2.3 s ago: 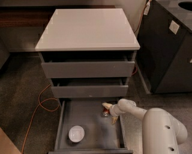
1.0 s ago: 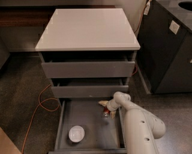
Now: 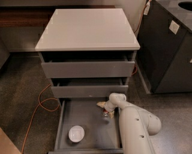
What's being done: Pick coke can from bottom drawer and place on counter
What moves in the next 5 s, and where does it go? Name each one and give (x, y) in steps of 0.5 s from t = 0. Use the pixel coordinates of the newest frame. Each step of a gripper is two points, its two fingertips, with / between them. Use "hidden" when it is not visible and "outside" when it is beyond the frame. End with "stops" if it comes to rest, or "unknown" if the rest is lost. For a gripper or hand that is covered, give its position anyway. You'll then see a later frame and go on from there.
red coke can: (106, 111) (106, 111) (106, 111) (106, 111) (106, 111) (106, 111) hidden hidden (106, 111) (104, 111) (100, 113)
robot gripper: (97, 104)/(111, 118) (96, 105)/(111, 118) (95, 106)/(111, 117) (95, 109)/(110, 118) (94, 110)/(110, 118) (94, 110)/(110, 118) (95, 109)/(110, 117) (99, 112)/(108, 116) (100, 112)/(108, 116) (98, 112)/(106, 117) (95, 113)/(102, 119)

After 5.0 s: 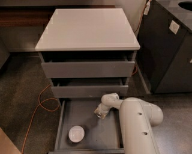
red coke can: (100, 113) (99, 112) (99, 111) (98, 110) (96, 111) (95, 112) (96, 112) (97, 109) (99, 102) (103, 92) (106, 85)
robot gripper: (95, 113)/(102, 119) (94, 111)/(101, 118) (93, 110)/(100, 118) (92, 108)/(98, 117) (91, 109)/(96, 118) (90, 110)/(95, 119) (90, 109)/(96, 120) (91, 107)/(97, 118) (93, 101)/(100, 112) (95, 93)/(104, 104) (98, 86)/(108, 97)

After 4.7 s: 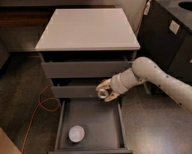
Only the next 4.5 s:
red coke can: (104, 89) (107, 82) (108, 74) (110, 58) (110, 44) (110, 35) (111, 33) (110, 33) (108, 35) (105, 38)
robot gripper: (96, 90)/(105, 101) (99, 83)/(109, 94) (100, 75)/(111, 87) (102, 61)/(113, 72) (102, 47)/(115, 57) (102, 38)/(115, 47) (102, 37)/(115, 46) (102, 37)/(115, 46) (100, 39)/(113, 47) (97, 41)/(111, 48)

